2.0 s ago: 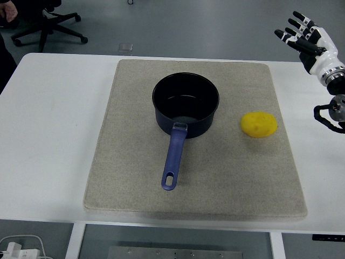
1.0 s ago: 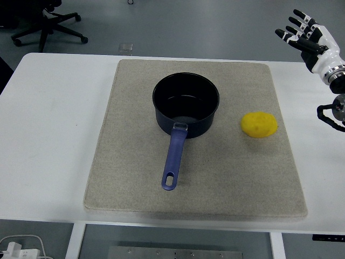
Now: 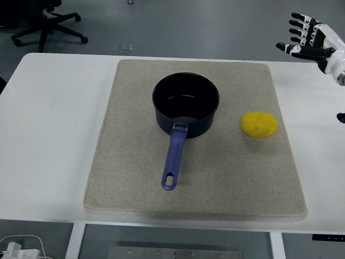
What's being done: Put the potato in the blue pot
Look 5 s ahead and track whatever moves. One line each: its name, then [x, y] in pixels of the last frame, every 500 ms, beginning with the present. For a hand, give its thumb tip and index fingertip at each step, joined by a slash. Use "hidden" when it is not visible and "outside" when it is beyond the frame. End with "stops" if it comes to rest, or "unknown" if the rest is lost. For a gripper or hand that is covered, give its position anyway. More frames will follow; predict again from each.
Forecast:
yellow potato: [259, 125] [259, 125] [259, 125] [259, 125] [259, 125] [259, 125] [259, 125] [259, 125] [260, 127] [258, 128] [265, 115]
black and white robot hand: [277, 45]/[292, 15] [293, 64]/[296, 24] [307, 102]/[300, 63] [294, 126]/[279, 88] [273, 133]/[254, 98] [265, 139]/[246, 105] [263, 137]/[245, 104] [263, 138]/[246, 112] [263, 140]/[246, 115] [262, 141]/[244, 117] [268, 128]/[250, 104]

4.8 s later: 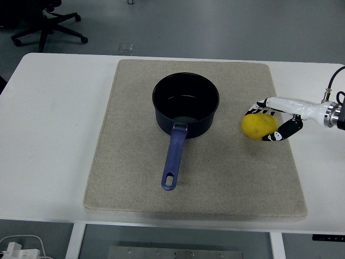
yellow potato: [259, 126] [272, 100] [277, 68] [253, 56] [203, 68] [178, 83] [177, 91] [176, 95] [176, 102] [180, 111] [182, 114]
black and white robot hand: [263, 139]/[245, 115] [276, 113]/[258, 88] [280, 83]/[261, 56] [257, 71]/[235, 44] [210, 82]/[186, 57] [185, 96]/[162, 72] [183, 104]/[163, 78] [182, 107]/[164, 80] [182, 106]/[161, 75] [190, 99]/[164, 66] [216, 61]/[201, 22]

